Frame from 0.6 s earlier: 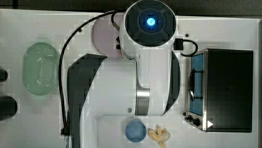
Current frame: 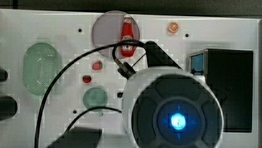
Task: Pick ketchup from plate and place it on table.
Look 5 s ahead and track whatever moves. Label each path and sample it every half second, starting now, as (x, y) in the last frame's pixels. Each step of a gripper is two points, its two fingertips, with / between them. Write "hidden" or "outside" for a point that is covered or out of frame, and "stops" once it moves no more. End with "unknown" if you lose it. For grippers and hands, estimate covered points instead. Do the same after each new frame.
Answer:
red ketchup bottle: (128, 36) (128, 36) (128, 36) (128, 36) hidden hidden hidden (124, 31) hidden (143, 20) (146, 36)
gripper: (154, 97)/(131, 74) (142, 72)/(124, 57) (139, 68)/(121, 60) (140, 51)/(122, 47) (138, 44)/(122, 41) (137, 46)/(121, 45) (134, 43)/(122, 42) (133, 41)/(122, 40) (131, 42)/(119, 40) (140, 34)/(123, 31) (157, 63)/(141, 58)

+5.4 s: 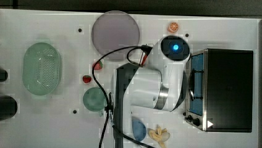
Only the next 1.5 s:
gripper: (154, 83)/(140, 78) (151, 87)/(139, 83) (150, 88)/(139, 84) (152, 86)/(135, 81)

